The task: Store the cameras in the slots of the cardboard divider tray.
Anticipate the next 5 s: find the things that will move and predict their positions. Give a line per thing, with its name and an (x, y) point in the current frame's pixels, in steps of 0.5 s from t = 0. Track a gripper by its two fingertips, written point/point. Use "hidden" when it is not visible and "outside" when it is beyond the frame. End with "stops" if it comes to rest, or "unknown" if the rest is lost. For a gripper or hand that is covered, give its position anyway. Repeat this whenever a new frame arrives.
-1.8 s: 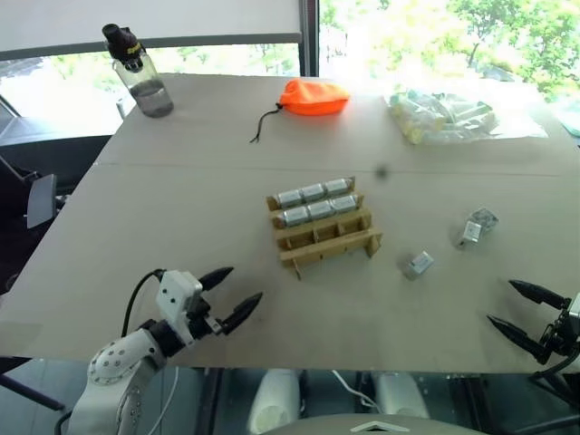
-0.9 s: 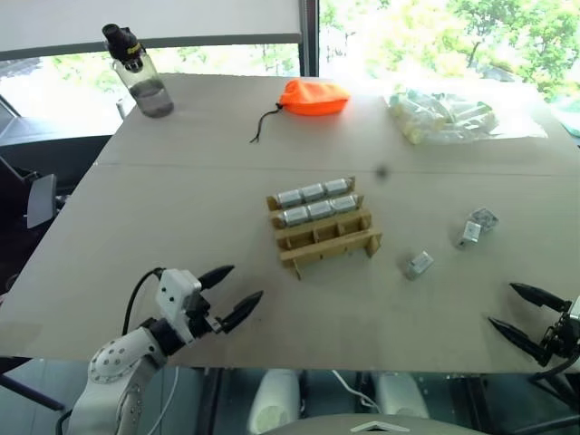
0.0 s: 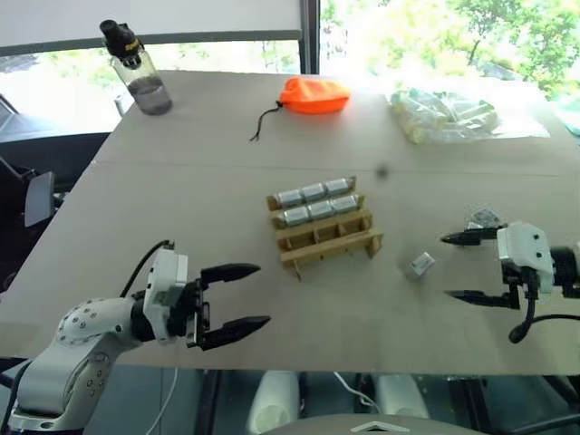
small silver camera: (421, 264) (421, 264) (423, 264) (392, 257) (334, 237) (295, 226) (290, 232) hidden hidden hidden (300, 239)
left gripper: (261, 267)/(271, 318) (273, 265)/(281, 322) (278, 262)/(285, 320) (275, 254)/(283, 309) (264, 247)/(275, 299) (252, 244)/(265, 293) (246, 242)/(261, 289) (248, 240)/(263, 287) (250, 238)/(265, 285) (255, 231)/(269, 278) (266, 219)/(279, 267)
right gripper: (440, 239)/(444, 292) (411, 239)/(429, 285) (409, 249)/(424, 277) (388, 246)/(397, 265) (333, 227)/(342, 245) (293, 217)/(303, 235) (289, 224)/(298, 243) (286, 222)/(301, 253) (284, 220)/(304, 264) (364, 208)/(362, 248) (442, 204)/(414, 230)

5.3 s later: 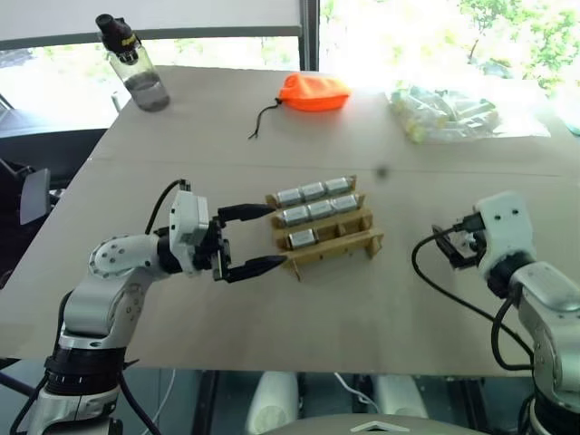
small silver camera: (471, 234) (462, 229) (460, 229) (434, 219) (368, 190) (346, 208) (324, 225) (321, 230) stops
left gripper: (276, 208)/(288, 257) (279, 205)/(291, 252) (277, 208)/(288, 255) (271, 206)/(284, 253) (260, 205)/(277, 252) (251, 217)/(270, 264) (241, 230)/(262, 276) (242, 232)/(263, 278) (255, 228)/(273, 276) (275, 214)/(289, 263) (295, 200)/(306, 250)
right gripper: (472, 216)/(432, 227) (482, 236)/(445, 237) (472, 230)/(441, 232) (442, 217)/(425, 223) (366, 180)/(363, 197) (344, 197)/(345, 215) (322, 214)/(328, 233) (318, 213)/(327, 239) (323, 192)/(334, 238) (399, 199)/(391, 231) (475, 205)/(448, 224)

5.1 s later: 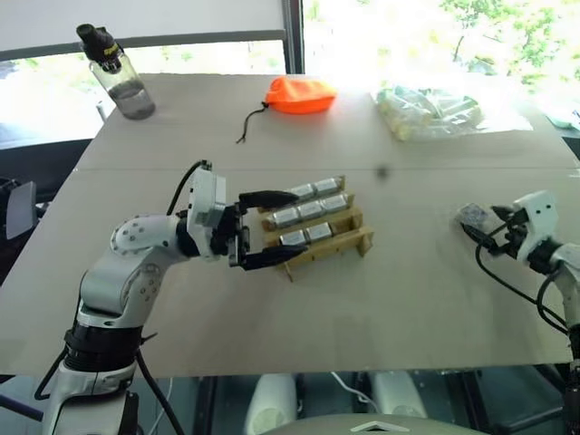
small silver camera: (472, 216) (473, 215) (427, 210) (352, 210) (338, 218) (338, 218) (338, 212) (343, 204) (351, 206) (351, 212) (351, 218)
left gripper: (299, 197)/(309, 247) (292, 194)/(307, 240) (301, 190)/(320, 231) (324, 190)/(340, 225) (330, 200)/(343, 231) (332, 206)/(345, 228) (332, 204)/(347, 220) (339, 195)/(352, 212) (351, 195)/(360, 214) (351, 203)/(359, 221) (350, 210)/(358, 228)
right gripper: (490, 207)/(459, 223) (482, 206)/(455, 221) (428, 197)/(416, 218) (342, 195)/(347, 219) (324, 207)/(333, 228) (321, 198)/(333, 232) (355, 207)/(358, 248) (411, 239)/(396, 279) (414, 256)/(394, 291) (416, 252)/(395, 290) (417, 249)/(395, 288)

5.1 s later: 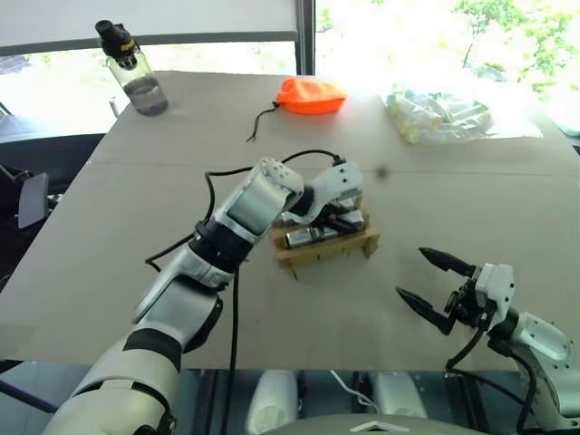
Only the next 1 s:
left gripper: (350, 211)/(358, 229) (355, 208)/(366, 239) (304, 208)/(323, 241)

